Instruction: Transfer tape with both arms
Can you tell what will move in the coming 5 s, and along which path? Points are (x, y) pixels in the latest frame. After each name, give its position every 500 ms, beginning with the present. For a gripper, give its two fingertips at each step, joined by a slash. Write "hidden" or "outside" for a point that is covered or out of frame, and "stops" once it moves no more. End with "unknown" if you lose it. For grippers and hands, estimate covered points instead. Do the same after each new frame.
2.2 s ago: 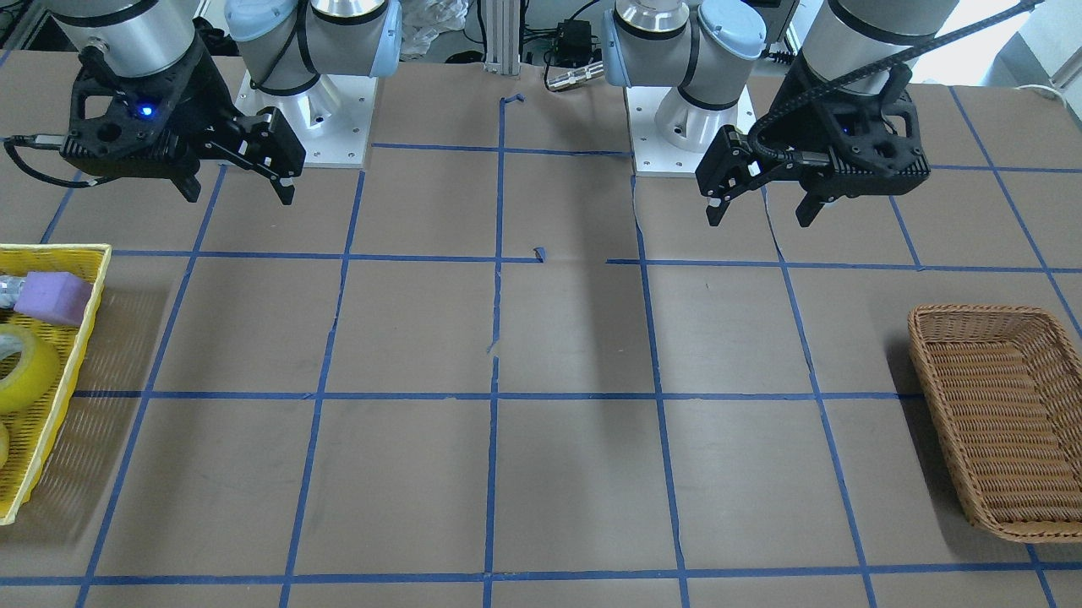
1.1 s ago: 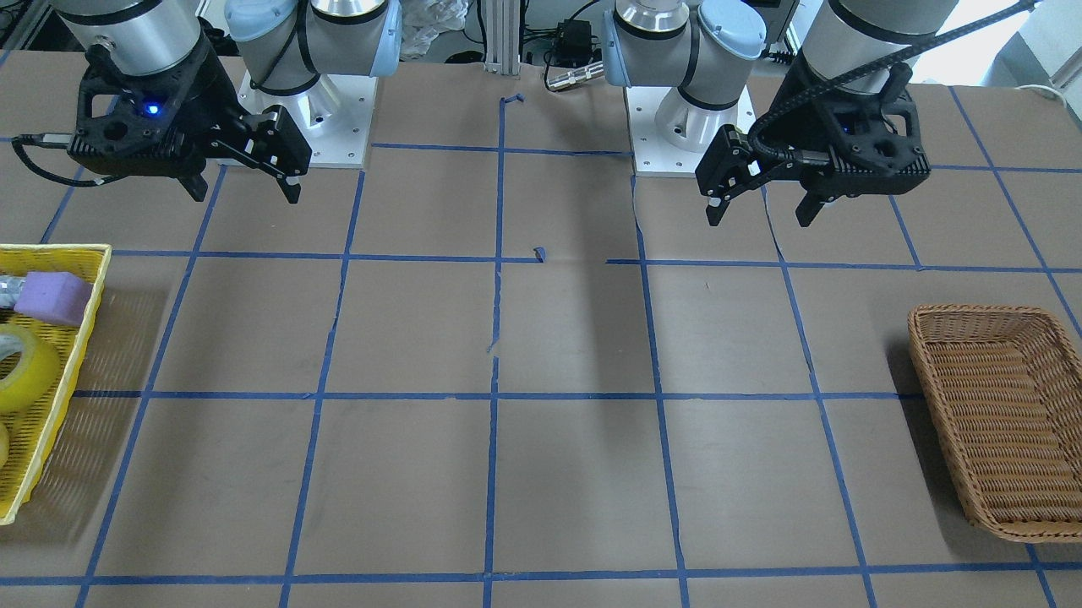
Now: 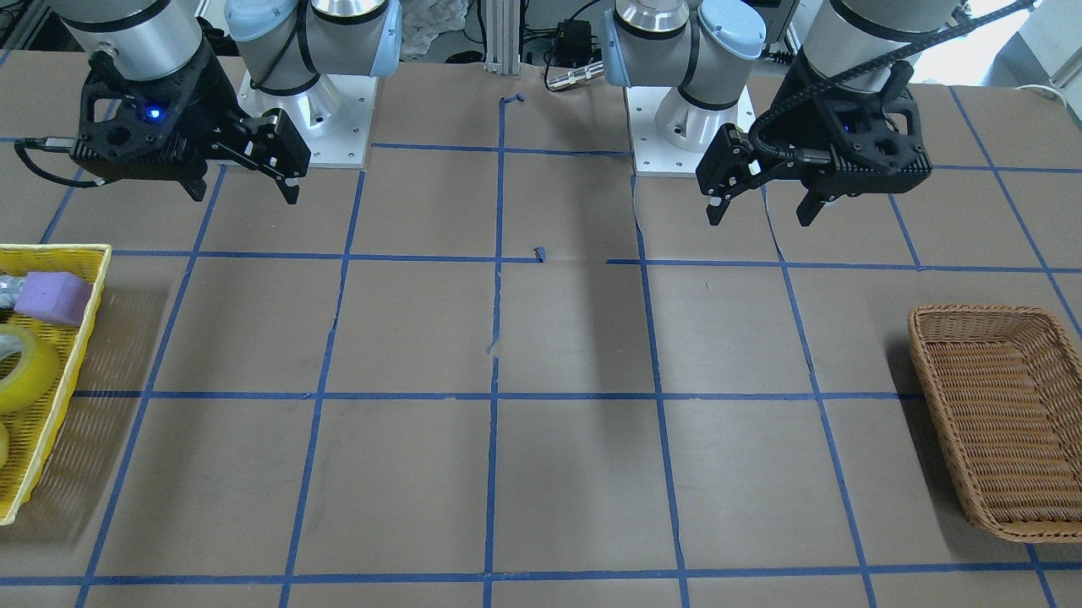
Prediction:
yellow tape roll: (20, 367) (20, 367) (20, 367) (20, 367) (20, 367) (20, 367) (20, 367) (72, 365) (151, 362) (230, 359) (371, 342)
robot's right gripper: (291, 197)/(205, 194) (291, 195)/(206, 191) (279, 197)/(193, 192) (124, 257)/(46, 235) (13, 347)/outside (21, 379)/outside (45, 391)/outside (25, 381)/(8, 372) (14, 366)/outside (205, 360)/(190, 352) (426, 341)/(415, 332)

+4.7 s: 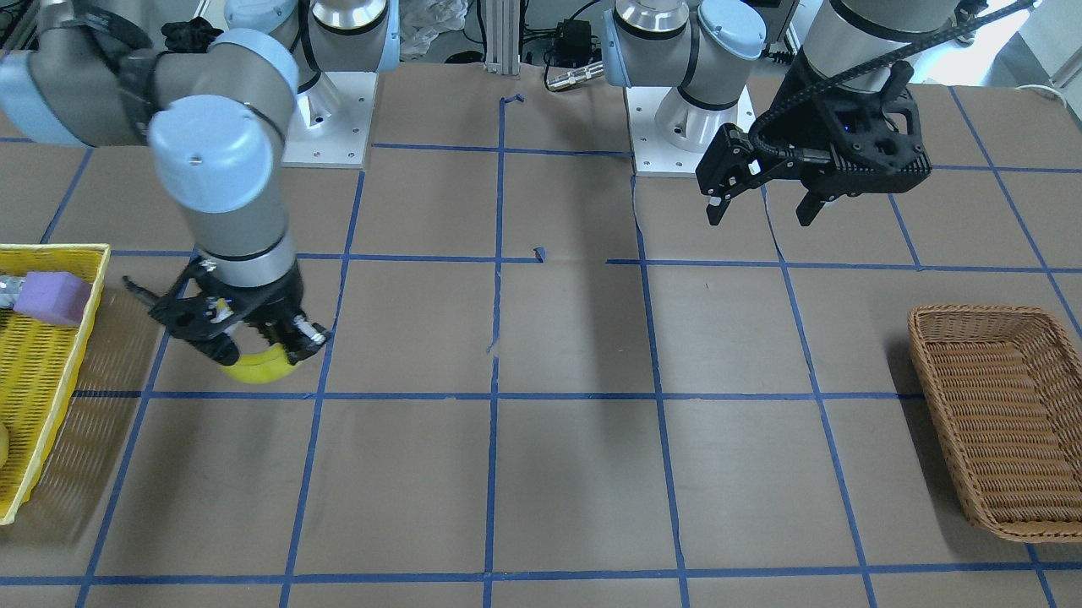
yellow tape roll: (260, 358) (438, 332) (470, 331) (485, 332) (494, 333) (494, 333) (494, 333) (494, 333) (494, 333) (505, 340) (530, 357)
robot's left gripper: (796, 220)/(714, 219) (796, 220)/(714, 219) (796, 219)/(714, 219) (797, 218)/(715, 218) (797, 215)/(715, 213) (735, 271)/(657, 272) (571, 327)/(507, 321) (529, 317)/(469, 309) (542, 327)/(483, 321) (540, 332)/(488, 329) (535, 342)/(522, 342)
robot's right gripper: (298, 356)/(285, 347) (476, 332)/(466, 323) (521, 341)/(510, 332) (535, 346)/(496, 322) (436, 333)/(375, 305) (305, 275)/(230, 255) (309, 245)/(231, 230) (305, 238)/(225, 226) (303, 223)/(219, 218) (302, 216)/(218, 212) (299, 214)/(214, 208)

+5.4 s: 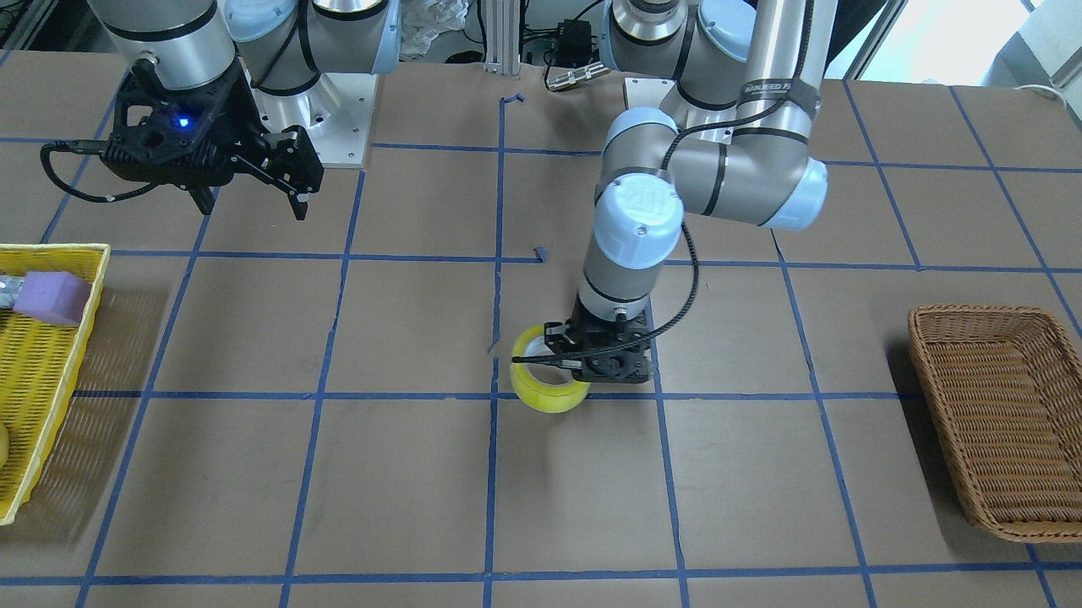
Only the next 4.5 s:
yellow tape roll: (549, 370) (764, 370) (964, 371) (976, 393) (988, 415) (999, 436) stops
robot's left gripper: (590, 367)/(576, 367) (792, 391)/(776, 389) (1013, 382)/(996, 378) outside/(1072, 420) (1052, 443)/(1036, 437) (1080, 449)/(1025, 430) outside/(1037, 423) (990, 404)/(913, 380) (838, 286)/(752, 275) (761, 218)/(679, 218)

